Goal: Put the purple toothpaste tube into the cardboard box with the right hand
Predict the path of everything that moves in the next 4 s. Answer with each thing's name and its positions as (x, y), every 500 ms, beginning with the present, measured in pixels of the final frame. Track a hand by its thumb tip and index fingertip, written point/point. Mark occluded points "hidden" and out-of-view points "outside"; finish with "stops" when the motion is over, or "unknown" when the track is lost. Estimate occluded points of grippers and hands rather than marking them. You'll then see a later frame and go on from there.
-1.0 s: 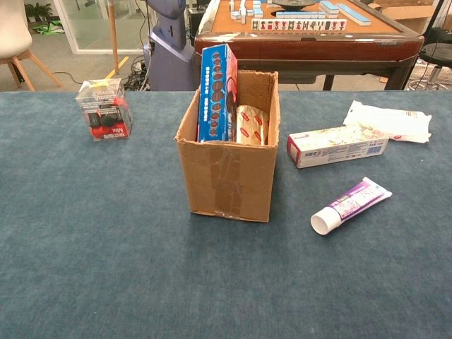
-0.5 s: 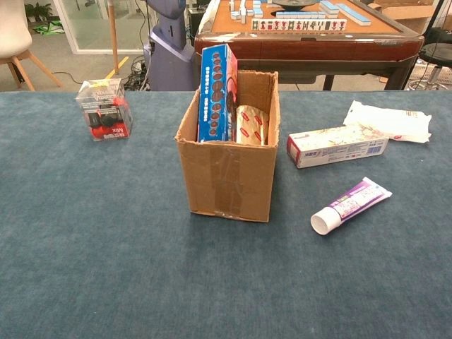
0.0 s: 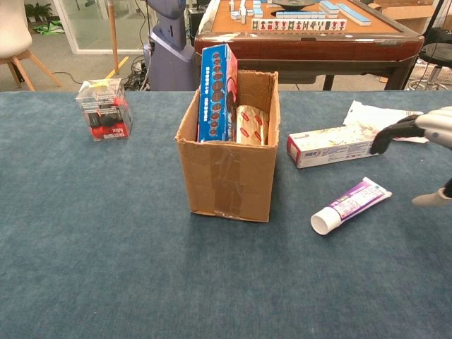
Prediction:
purple toothpaste tube: (351, 205) (351, 205) (347, 204) (344, 191) (334, 137) (290, 61) (240, 90) (256, 145) (255, 146)
right robot hand: (414, 202)/(373, 152) (364, 222)/(324, 182) (343, 222)/(318, 199) (334, 207)/(315, 188) (322, 153)/(302, 131) (282, 78)/(257, 56) (244, 103)/(218, 92) (272, 120)/(210, 76) (384, 76)/(334, 12)

